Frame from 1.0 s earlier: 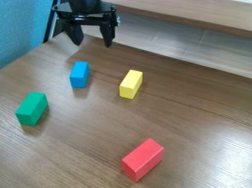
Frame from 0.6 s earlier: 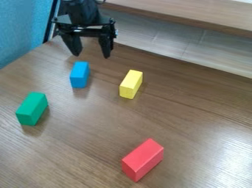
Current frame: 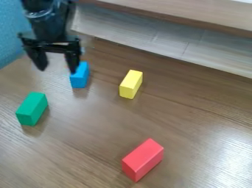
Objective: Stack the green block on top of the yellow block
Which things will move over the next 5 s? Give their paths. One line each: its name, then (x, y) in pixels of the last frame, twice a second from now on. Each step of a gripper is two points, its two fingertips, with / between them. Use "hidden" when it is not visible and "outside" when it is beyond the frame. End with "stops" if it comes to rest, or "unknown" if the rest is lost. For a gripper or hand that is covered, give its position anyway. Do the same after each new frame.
green block: (32, 109) (32, 109) (32, 109) (31, 109) (28, 108) (43, 97) (69, 86) (95, 76) (121, 66) (127, 71) (130, 73)
black robot gripper: (42, 71)/(73, 73) (8, 92)/(39, 94) (4, 107)/(34, 108) (10, 113)/(39, 114) (14, 112)/(38, 114) (33, 101)/(55, 102) (59, 89)/(80, 91) (85, 79)/(106, 81) (111, 69)/(131, 72) (117, 74)/(137, 77) (120, 76)/(140, 79)

